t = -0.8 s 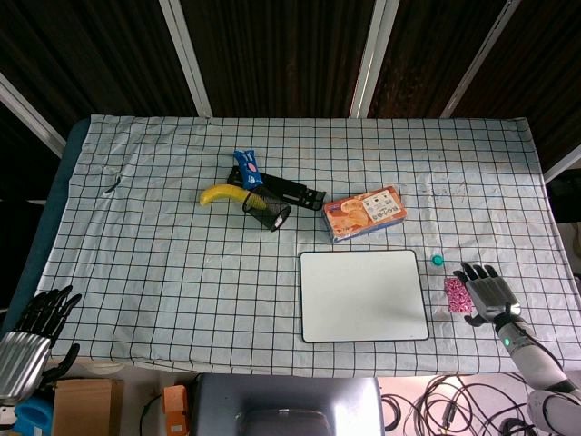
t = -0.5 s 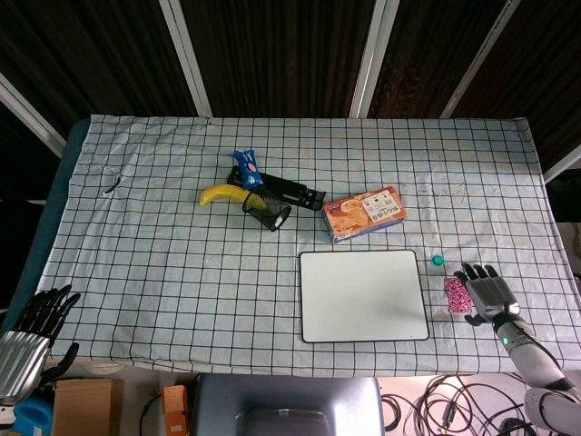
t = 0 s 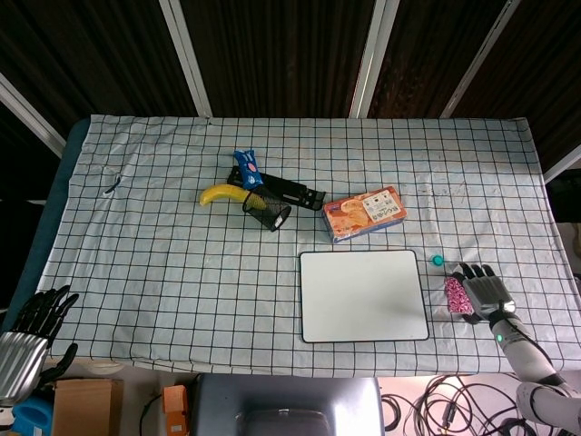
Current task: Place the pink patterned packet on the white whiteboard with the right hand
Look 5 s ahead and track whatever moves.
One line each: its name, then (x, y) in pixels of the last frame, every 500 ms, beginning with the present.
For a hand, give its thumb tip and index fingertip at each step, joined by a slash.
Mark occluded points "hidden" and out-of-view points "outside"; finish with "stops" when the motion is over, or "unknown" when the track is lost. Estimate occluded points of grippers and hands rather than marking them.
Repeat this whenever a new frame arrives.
pink patterned packet: (458, 295) (464, 298) (438, 284) (372, 285) stops
round teal magnet: (438, 260) (438, 260) (438, 260) (438, 260) (438, 260) (438, 260) (438, 260) (439, 263) (439, 266) (423, 268) (388, 276)
right robot hand: (463, 315)/(453, 275) (463, 310)/(459, 284) (439, 299)/(432, 268) (380, 301)/(367, 266) (391, 302)/(374, 259) (432, 276)/(428, 243) (434, 274)/(433, 250) (438, 273)/(438, 254) (437, 275)/(438, 258) (422, 275)/(422, 259) (389, 284)/(386, 268)

